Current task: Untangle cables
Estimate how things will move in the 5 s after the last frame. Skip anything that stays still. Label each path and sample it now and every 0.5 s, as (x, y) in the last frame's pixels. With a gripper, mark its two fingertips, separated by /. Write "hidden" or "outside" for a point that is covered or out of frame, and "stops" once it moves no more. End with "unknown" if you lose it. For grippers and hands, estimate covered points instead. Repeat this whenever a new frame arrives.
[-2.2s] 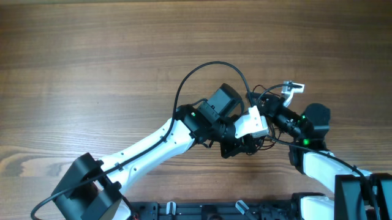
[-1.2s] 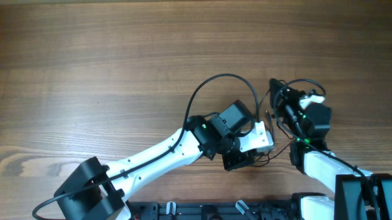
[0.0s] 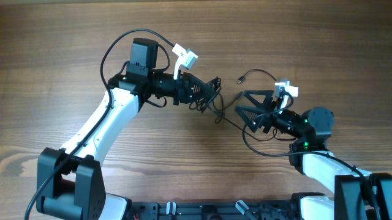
thick black USB cable: (213, 99) (200, 85) (178, 68) (176, 74) (180, 82) (188, 86) (205, 84) (210, 91) (207, 98) (206, 106) (204, 100)
thin black USB cable: (217, 103) (205, 90) (183, 74) (183, 82) (185, 91) (191, 98) (205, 101) (208, 107) (205, 114) (206, 120) (208, 117)
thin black cable with small plugs: (251, 107) (246, 101) (238, 93) (232, 94) (231, 95) (229, 99) (222, 114) (219, 120) (218, 126) (218, 130) (221, 127)
robot's left gripper: (213, 91)/(213, 92) (210, 66)/(210, 66) (170, 48)/(170, 48) (169, 56)/(169, 56) (175, 61)/(175, 61) (182, 68)/(182, 68) (185, 72)/(186, 68) (179, 87)/(190, 85) (194, 93)/(203, 105) (169, 72)/(184, 79) (184, 88)/(194, 99)
robot's right gripper: (237, 108)/(245, 93) (248, 77)/(257, 70) (242, 75)/(263, 72) (187, 107)/(212, 91) (184, 99)/(208, 78) (191, 100)/(191, 100) (202, 91)/(203, 91) (203, 97)/(203, 97) (199, 105)/(199, 105) (196, 112)/(197, 112) (200, 106)/(201, 106)

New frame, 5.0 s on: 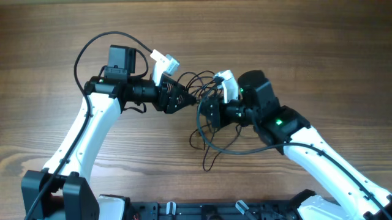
thin black USB cable: (208, 117) (209, 117) (211, 117) (212, 117) (212, 118) (212, 120) (213, 120) (215, 119) (216, 119) (211, 106) (211, 92)
thin black cable with small plugs: (221, 127) (222, 126) (224, 125) (224, 125) (225, 126) (225, 127) (227, 127) (228, 127) (230, 126) (260, 129) (281, 126)
robot's left gripper: (185, 88)/(194, 99) (179, 82)/(190, 95) (189, 89)/(200, 101) (186, 89)/(198, 101) (189, 89)/(198, 102) (190, 90)/(196, 102) (189, 99)/(193, 108) (199, 104)/(202, 113) (202, 93)/(202, 93) (141, 76)/(141, 76) (126, 79)/(126, 79)
robot's right gripper: (199, 107)/(199, 107) (198, 109)/(198, 109) (195, 113)/(195, 113) (197, 112)/(197, 112) (197, 114)/(197, 114) (195, 120)/(195, 120) (197, 121)/(197, 120) (201, 118)/(201, 117) (201, 117)/(201, 117) (251, 114)/(252, 114) (279, 101)/(293, 112)

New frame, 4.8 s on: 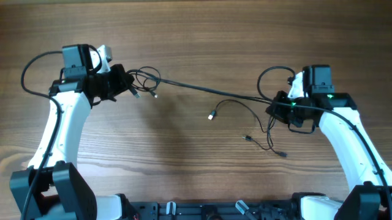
thick black USB cable: (202, 98) (205, 98) (221, 103) (216, 119) (209, 122) (209, 120) (209, 118) (208, 116) (211, 114) (213, 112) (214, 113)
thin black USB cable: (210, 98) (212, 83) (228, 94) (228, 103) (219, 106) (220, 104) (220, 102) (221, 100) (223, 97) (226, 95) (227, 96)
thin black cable with small plugs: (279, 126) (284, 124) (274, 129) (269, 129) (268, 129) (268, 129) (268, 129) (268, 129) (265, 127) (262, 125) (260, 123)
robot's left gripper: (131, 79)/(132, 79) (160, 80)/(160, 80) (194, 90)/(194, 91) (200, 95)/(200, 95) (182, 98)/(190, 97) (167, 134)/(176, 129) (177, 147)/(184, 141) (179, 124)/(179, 124) (177, 106)/(177, 106) (187, 110)/(187, 110) (201, 120)/(201, 120)
robot's right gripper: (270, 110)/(271, 110) (253, 95)/(271, 99) (219, 98)/(231, 87) (211, 98)/(211, 98) (216, 107)/(232, 103) (216, 110)/(232, 107) (216, 110)/(232, 107) (214, 112)/(227, 109) (195, 118)/(206, 109) (189, 110)/(202, 98) (203, 88)/(203, 88)

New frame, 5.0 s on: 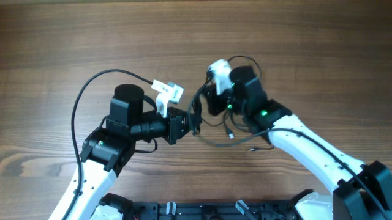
thick black USB cable: (214, 113) (222, 113) (203, 122) (203, 122) (203, 122) (204, 122) (204, 114) stops
thin black USB cable: (227, 96) (226, 103) (214, 104) (214, 104) (214, 104) (214, 104) (214, 98) stops
thin black cable with small plugs: (260, 123) (260, 118) (257, 125) (257, 125) (257, 125) (257, 125) (256, 126) (251, 125) (244, 123) (237, 121) (232, 116)
robot's left gripper: (201, 120)/(201, 120) (197, 116)/(200, 119) (171, 113)/(183, 115) (168, 137)/(175, 133) (169, 148)/(176, 144) (173, 148)/(173, 148) (171, 119)/(171, 119) (161, 105)/(161, 105) (160, 102)/(160, 102) (160, 109)/(169, 96) (160, 120)/(181, 101)
robot's right gripper: (203, 88)/(203, 88) (217, 85)/(231, 77) (202, 106)/(215, 96) (204, 107)/(222, 100) (204, 108)/(223, 101) (204, 109)/(223, 102) (203, 117)/(219, 112) (179, 129)/(199, 122) (168, 121)/(184, 104) (172, 104)/(172, 104) (181, 87)/(181, 87)

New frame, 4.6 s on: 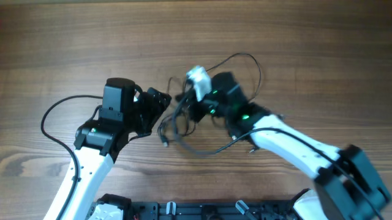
thin black cable with small plugs: (236, 121) (231, 115) (227, 108) (239, 72) (292, 68) (370, 105) (380, 98) (380, 100) stops
robot's left gripper: (157, 116)/(170, 98) (164, 117)/(185, 100) (173, 117)/(192, 99) (158, 131)/(178, 112) (127, 137)/(144, 115) (126, 138)/(143, 115) (126, 138)/(143, 116) (128, 138)/(144, 116) (128, 138)/(145, 115) (136, 129)/(155, 108) (144, 122)/(163, 105)
robot's right gripper: (178, 94)/(178, 94) (181, 88)/(181, 87) (187, 82)/(187, 82) (292, 20)/(292, 20) outside outside outside outside outside (301, 59)/(322, 75) (206, 64)/(222, 72)

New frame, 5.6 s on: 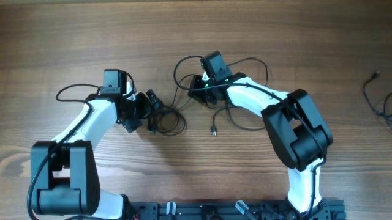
thick black USB cable: (198, 109) (208, 111) (213, 115) (212, 113) (206, 111) (198, 110) (194, 109) (194, 110) (193, 110) (188, 110) (178, 107)
thin black USB cable: (212, 99) (216, 98) (220, 102) (223, 105) (235, 106) (255, 105) (267, 107) (270, 111) (270, 108) (267, 100) (269, 82)
robot's left gripper: (144, 121)/(164, 105) (153, 102)/(172, 96) (181, 98)/(197, 99) (194, 107)/(194, 107) (151, 109)/(151, 109) (147, 109)/(147, 109) (148, 109)/(148, 109) (148, 109)/(148, 109) (148, 109)/(149, 108) stops
robot's right gripper: (189, 93)/(189, 93) (194, 88)/(194, 88) (199, 93)/(199, 93) (205, 84)/(206, 84) (333, 53)/(333, 53) (329, 53)/(329, 53) (284, 89)/(285, 89) (274, 103)/(283, 108) (264, 109)/(288, 127) (271, 117)/(274, 120) (309, 70)/(309, 70)

